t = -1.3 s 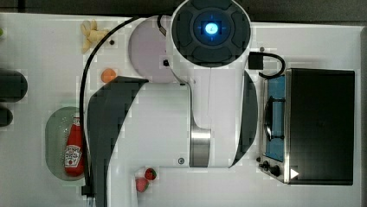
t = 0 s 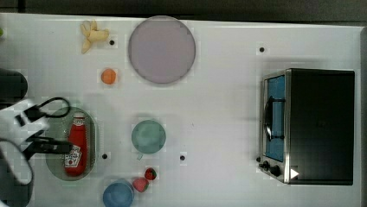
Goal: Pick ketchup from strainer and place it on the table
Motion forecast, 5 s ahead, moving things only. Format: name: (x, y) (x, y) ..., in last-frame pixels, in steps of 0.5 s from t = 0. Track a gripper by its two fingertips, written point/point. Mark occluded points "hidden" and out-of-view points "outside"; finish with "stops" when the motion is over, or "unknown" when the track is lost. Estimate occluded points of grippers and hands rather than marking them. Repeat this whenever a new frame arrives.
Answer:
red ketchup bottle: (76, 146) (76, 146) (76, 146) (76, 146) (75, 146) (73, 145) (64, 139) (107, 110) hidden (209, 118) (204, 121)
gripper: (66, 145)/(31, 140) (51, 153)/(18, 153) (76, 152)/(48, 151) (81, 151)/(55, 148) (84, 147)/(65, 145) (82, 150)/(64, 148) (69, 142)/(48, 139) (98, 114)/(76, 107) (189, 102)/(169, 94) (213, 118)/(196, 109) (202, 128)/(185, 120)

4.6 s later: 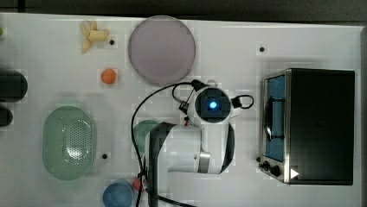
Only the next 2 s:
red ketchup bottle: (209, 118) (202, 123) hidden hidden hidden
gripper: (209, 122)/(194, 113) (202, 131)/(181, 121) (205, 122)/(181, 111) (209, 97)/(179, 72) (204, 98)/(172, 68)

